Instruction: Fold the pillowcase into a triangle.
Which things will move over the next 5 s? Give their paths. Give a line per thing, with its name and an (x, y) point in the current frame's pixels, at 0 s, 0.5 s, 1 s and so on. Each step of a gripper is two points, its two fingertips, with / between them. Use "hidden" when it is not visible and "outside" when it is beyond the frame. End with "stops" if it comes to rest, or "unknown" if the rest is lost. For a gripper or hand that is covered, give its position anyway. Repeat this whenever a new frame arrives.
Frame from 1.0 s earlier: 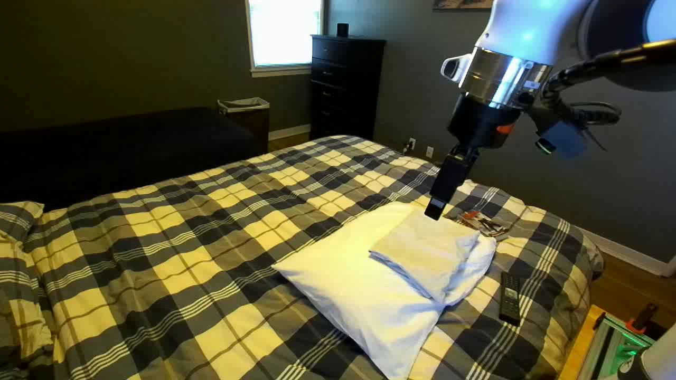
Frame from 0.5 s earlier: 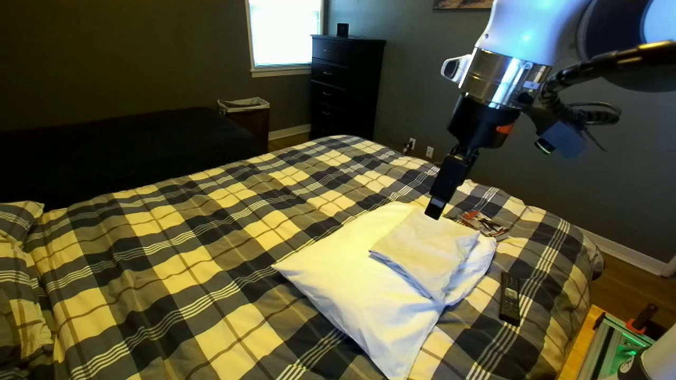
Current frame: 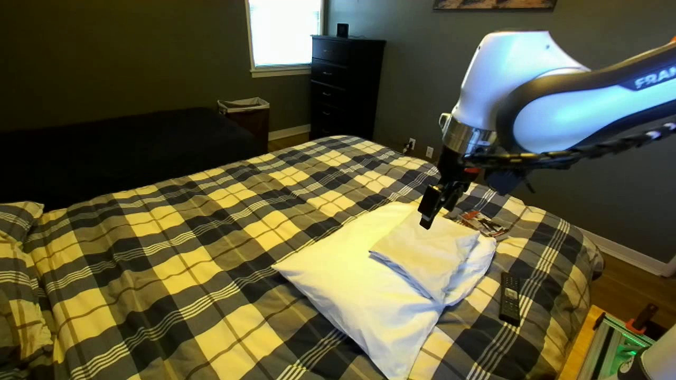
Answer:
gripper: (447, 209)/(426, 226) (431, 229)/(408, 244) (417, 228)/(392, 240) (398, 232)/(373, 243) (388, 237)/(364, 250) (383, 240)/(360, 253) (381, 248)/(369, 255) (381, 248)/(380, 249) (401, 236)/(400, 236) (421, 235)/(420, 235) (423, 234)/(422, 234)

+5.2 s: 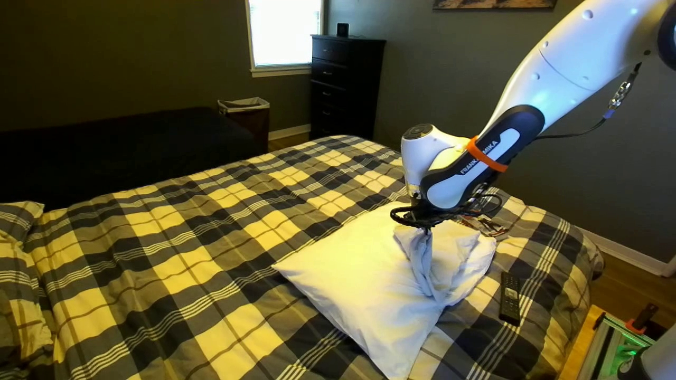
white pillowcase: (437, 250) (440, 250) (444, 250) (448, 249) (455, 247) stops
gripper: (428, 232)/(427, 232) (443, 230)/(442, 230) (453, 227)/(452, 227) (464, 228)/(463, 228) (476, 227)/(475, 227) (478, 230)/(477, 230) (478, 229)/(478, 229) (478, 229)/(476, 229) (487, 224)/(470, 223) (495, 211)/(467, 209) (500, 201)/(472, 200)

